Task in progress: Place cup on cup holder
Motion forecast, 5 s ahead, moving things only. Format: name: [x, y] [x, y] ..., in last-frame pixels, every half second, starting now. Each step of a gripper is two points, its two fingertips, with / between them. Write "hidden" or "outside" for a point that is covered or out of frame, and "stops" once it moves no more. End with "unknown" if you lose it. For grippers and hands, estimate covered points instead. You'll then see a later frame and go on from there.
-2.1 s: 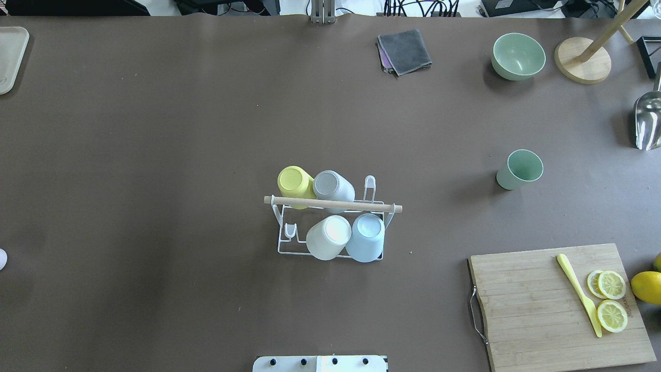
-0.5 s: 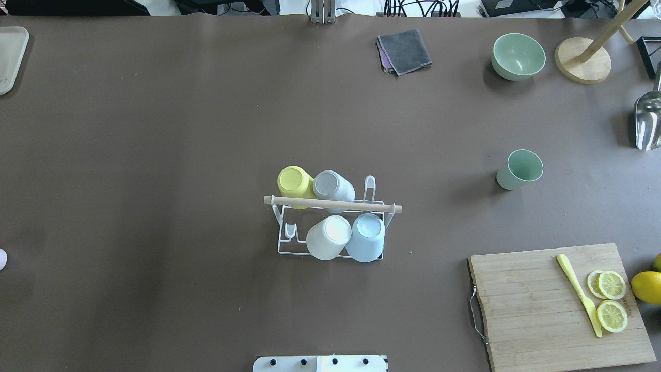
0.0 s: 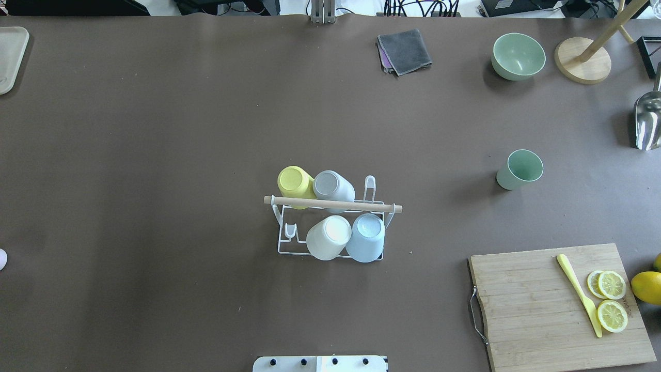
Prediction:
robot's left gripper: outside outside outside outside outside outside outside [1, 181]/[1, 222] outside outside outside
robot's right gripper: outside outside [660, 129]/outside [613, 117]/[647, 98] [575, 126]/[605, 105] [531, 125]/[560, 101] [486, 123]/[517, 99] [486, 146]/[516, 123] [490, 150]/[515, 123] [499, 160]/[519, 133] [502, 164]/[521, 137]

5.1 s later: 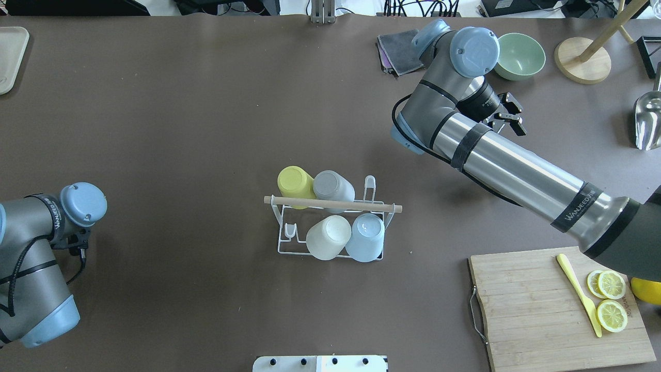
green cup: hidden [519, 169] [520, 169] [521, 168] [522, 167] [530, 164] [538, 161] [533, 149] [530, 142] hidden [467, 97]
robot's right gripper: [502, 165]/[521, 137] [502, 172]/[520, 144] [506, 177]/[523, 149] [510, 179]/[525, 151] [511, 181]/[524, 155] [515, 180]/[524, 158] [529, 174]/[536, 151] [531, 165]/[539, 140] [510, 149]/[519, 125] [480, 125]/[492, 103] [460, 102]/[476, 82]

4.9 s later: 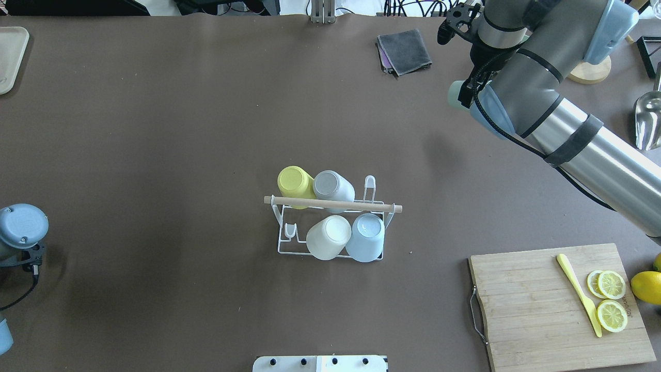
green cup: [471, 99] [446, 82] [442, 67] [436, 63] [417, 86] [396, 104] [377, 124] [366, 143] [363, 157] [366, 166] [370, 170]
pale pink cup: hidden hidden hidden hidden [8, 166] [28, 124] [45, 88] [62, 70] [89, 65] [120, 85] [163, 147]
robot's left gripper: outside outside outside outside outside/[1, 184] [15, 107]/[27, 140] [33, 68]/[48, 104] [50, 56]/[72, 91] [86, 44]/[108, 77] [126, 70]/[143, 102] [185, 131]/[193, 165]
robot's right gripper: [465, 105]/[480, 85] [439, 90]/[456, 72] [427, 70]/[446, 54] [438, 68]/[455, 52] [408, 101]/[423, 81] [388, 114]/[404, 95] [371, 138]/[387, 116] [360, 159]/[375, 134] [360, 175]/[373, 148] [363, 183]/[374, 155] [367, 186]/[379, 158]

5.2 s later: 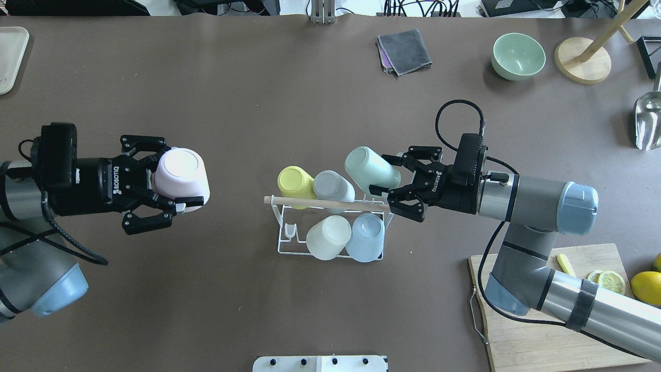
green cup: [372, 170] [371, 188] stops
pale pink cup: [182, 179] [219, 208] [246, 210] [278, 203] [285, 208] [287, 218] [289, 231] stops
robot's left gripper: [202, 158]/[206, 196] [240, 188]/[240, 229] [266, 190]/[267, 229] [296, 184]/[299, 219] [304, 193]/[305, 230] [306, 199]/[307, 237] [309, 214]/[309, 252] stops
robot's right gripper: [370, 187]/[381, 159] [376, 193]/[391, 155] [393, 189]/[406, 151] [448, 172]/[457, 137] [502, 158]/[515, 133] [550, 153]/[573, 140] [608, 140]/[641, 134] outside outside outside outside

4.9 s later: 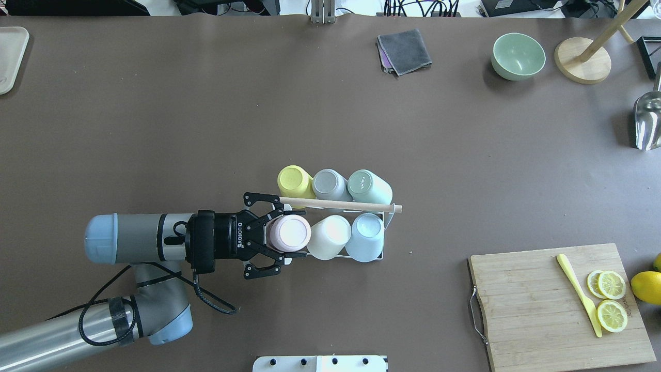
robot's left gripper: [307, 214]/[308, 250] [307, 214]/[308, 250] [307, 214]/[308, 249] [306, 211]/[307, 249] [304, 203]/[306, 251] [301, 188]/[305, 238] [258, 144]/[267, 189] [181, 114]/[202, 148] [75, 115]/[108, 139] outside/[23, 133] outside

